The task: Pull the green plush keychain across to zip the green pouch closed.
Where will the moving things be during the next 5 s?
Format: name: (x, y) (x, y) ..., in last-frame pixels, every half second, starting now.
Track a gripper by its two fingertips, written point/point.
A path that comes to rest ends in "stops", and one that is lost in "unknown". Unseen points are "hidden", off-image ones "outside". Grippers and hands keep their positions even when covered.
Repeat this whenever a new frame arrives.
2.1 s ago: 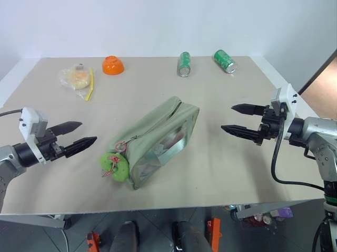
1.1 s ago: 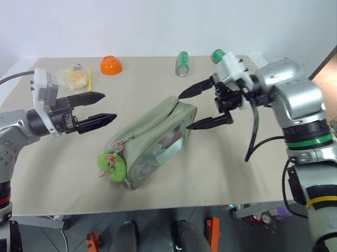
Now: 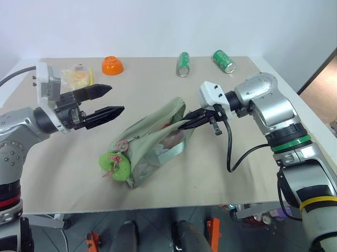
green zippered pouch: (152, 141) (163, 97) (156, 111) (151, 123) stops
green plush keychain: (115, 166) (114, 85) (111, 98) (108, 110) (108, 111) (107, 111) (107, 111) (107, 111) (107, 111) (106, 107) (113, 91)
left gripper: (112, 87)/(125, 108) (110, 88)/(124, 106) (105, 88)/(118, 106) (103, 88)/(116, 107) (114, 93)/(126, 112) (121, 92)/(131, 111) (104, 90)/(117, 103) (88, 107)/(102, 112) (93, 109)/(103, 112) (101, 104)/(104, 108) (110, 86)/(113, 90)
right gripper: (180, 121)/(178, 129) (189, 85)/(182, 95) (177, 96)/(173, 108) (175, 100)/(173, 115) (202, 87)/(200, 105) (196, 114)/(194, 128) (192, 119)/(189, 125) stops

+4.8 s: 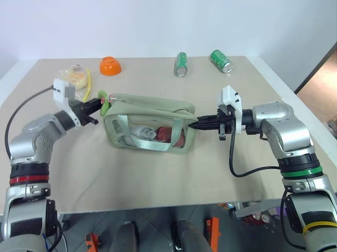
green plush keychain: (104, 103) (127, 72) (141, 96) (145, 103) (146, 101) (146, 101) (146, 100) (146, 100) (146, 101) (146, 103) (143, 101)
left gripper: (101, 99)/(103, 103) (125, 65)/(127, 70) (137, 79)/(142, 94) (126, 91)/(136, 110) (109, 108)/(119, 124) (108, 114)/(115, 124) (112, 117)/(116, 121) stops
right gripper: (192, 119)/(188, 125) (192, 119)/(188, 125) (192, 120)/(188, 126) (191, 120)/(187, 126) (190, 120)/(186, 126) (190, 120)/(186, 126) (193, 117)/(185, 130) (206, 80)/(199, 97) (179, 83)/(177, 104) (157, 90)/(159, 113) (148, 98)/(147, 110)

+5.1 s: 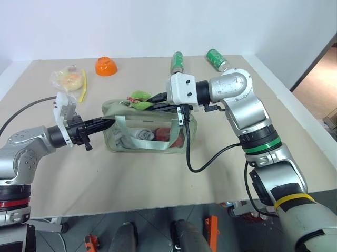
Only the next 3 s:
green plush keychain: (142, 100) (157, 92) (201, 91) (214, 113) (200, 132) (196, 133) (196, 132)
left gripper: (112, 118)/(116, 121) (113, 118)/(117, 121) (114, 118)/(118, 121) (114, 119)/(118, 121) (114, 120)/(117, 122) (108, 118)/(117, 125) (93, 121)/(105, 129)
right gripper: (147, 100)/(145, 109) (164, 91)/(164, 98) (209, 90)/(209, 96) (218, 114)/(218, 119) (202, 135)/(202, 140) (214, 109)/(210, 120) (226, 114)/(221, 123)

